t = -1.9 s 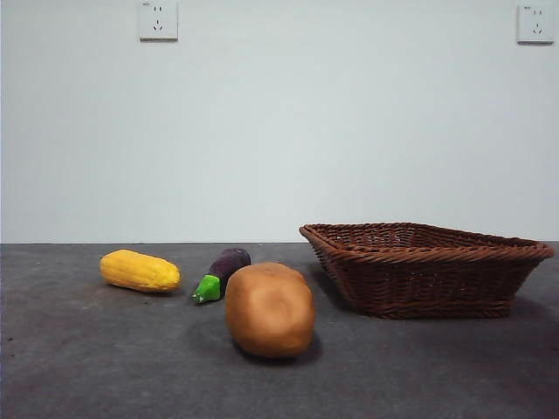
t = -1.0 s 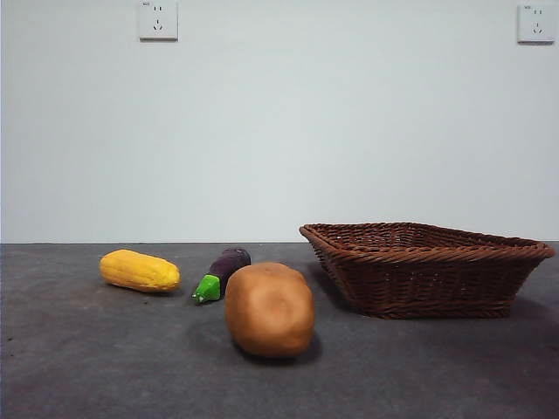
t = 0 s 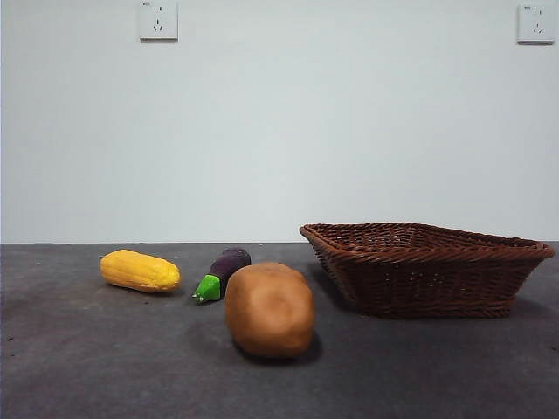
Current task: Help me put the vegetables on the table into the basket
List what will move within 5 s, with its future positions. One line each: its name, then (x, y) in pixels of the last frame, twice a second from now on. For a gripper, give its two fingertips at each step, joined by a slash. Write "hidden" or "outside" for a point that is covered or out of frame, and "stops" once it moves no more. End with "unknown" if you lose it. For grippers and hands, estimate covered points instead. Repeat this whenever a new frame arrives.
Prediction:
brown wicker basket: (426, 270) (426, 270) (426, 270) (426, 270) (425, 269) (422, 257) (428, 186) (433, 160) stops
yellow corn cob: (140, 271) (140, 271) (140, 271) (140, 271) (140, 271) (140, 271) (140, 271) (140, 271) (139, 271) (133, 272) (171, 220)
left gripper: outside (23, 153)/(26, 146) (28, 177)/(32, 170) (30, 191)/(35, 183) (32, 200)/(38, 192) (73, 117)/(77, 112) (68, 142)/(109, 118) (64, 237)/(139, 197) (84, 260)/(158, 231) (98, 277)/(144, 253) (153, 231)/(184, 209)
right gripper: outside outside (495, 178)/(557, 199) (441, 211)/(512, 234) (450, 240)/(479, 246) (457, 228)/(470, 226) (464, 156)/(477, 154) (471, 131)/(484, 128) (472, 132)/(486, 128) (472, 133)/(486, 129) (468, 134)/(482, 129)

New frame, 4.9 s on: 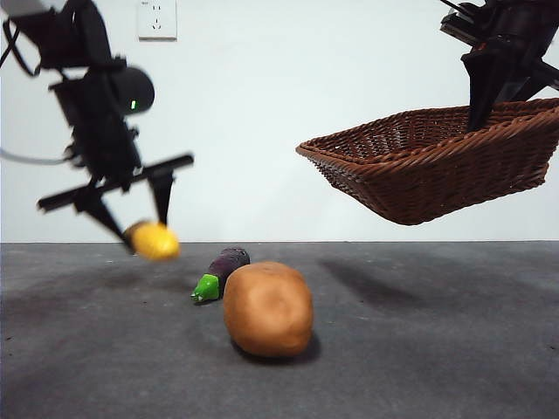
brown wicker basket: (434, 161) (407, 166) (369, 153) (349, 147) (386, 156) (452, 161) (466, 162) (466, 162) (425, 162) (351, 157) (348, 163)
yellow corn cob: (151, 241) (306, 76) (274, 102) (254, 118) (322, 169) (367, 172) (380, 173) (380, 173) (340, 171) (256, 163) (251, 170)
brown potato: (269, 310) (269, 310) (269, 310) (269, 310) (269, 310) (269, 310) (261, 309) (250, 310) (303, 87) (308, 89) (299, 157)
left gripper: (133, 251)/(163, 230) (290, 90)/(329, 70) (259, 112)/(296, 101) (225, 113)/(276, 96) (178, 59)/(259, 23) (177, 187)/(286, 157) (191, 309)/(311, 287) (210, 327)/(297, 312) (273, 121)/(347, 65) (275, 122)/(354, 71) (274, 135)/(369, 77)
right gripper: (472, 134)/(486, 129) (440, 133)/(453, 129) (408, 118)/(419, 115) (390, 111)/(402, 108) (424, 118)/(436, 115) (484, 131)/(497, 127) (495, 134)/(509, 130) (495, 134)/(509, 130) (458, 132)/(471, 128) (388, 120)/(401, 115) (383, 128)/(395, 120)

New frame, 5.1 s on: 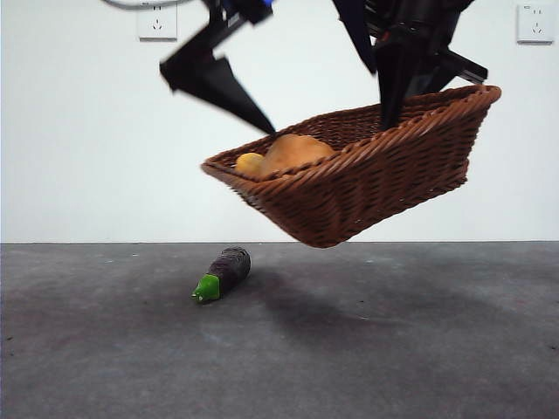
brown wicker basket: (352, 165) (447, 167) (461, 168) (461, 168) (458, 168) (399, 141) (369, 130) (422, 158) (426, 244) (423, 268) (423, 270)
yellow corn cob: (256, 172) (366, 177) (378, 177) (378, 177) (374, 178) hidden hidden (355, 170) (347, 233) (344, 248) (344, 248)
brown potato: (298, 170) (397, 176) (410, 178) (410, 178) (404, 178) (342, 141) (313, 124) (367, 157) (374, 233) (370, 254) (369, 255)
purple eggplant with green stem: (222, 274) (222, 274) (222, 274) (217, 275) (235, 169) (313, 76) hidden hidden hidden hidden hidden
left gripper: (275, 134)/(374, 73) (172, 161)/(247, 140) (196, 270)/(264, 259) (204, 271)/(239, 271) (226, 161)/(251, 159) (295, 74)/(330, 65) (306, 81)/(362, 37) outside outside outside outside
right gripper: (386, 131)/(398, 122) (484, 138)/(496, 132) (495, 141)/(508, 134) (495, 141)/(508, 134) (490, 140)/(503, 134) (440, 114)/(452, 111) (414, 101)/(425, 99) (462, 127)/(474, 125) (463, 216)/(474, 215) (454, 251)/(484, 252) (461, 127)/(519, 147)

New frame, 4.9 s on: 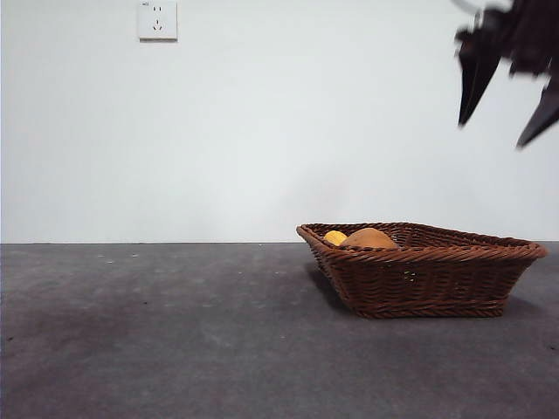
right gripper: (461, 127)/(519, 147) outside outside outside outside outside outside (531, 8)/(536, 11) (541, 2)/(546, 4) outside outside

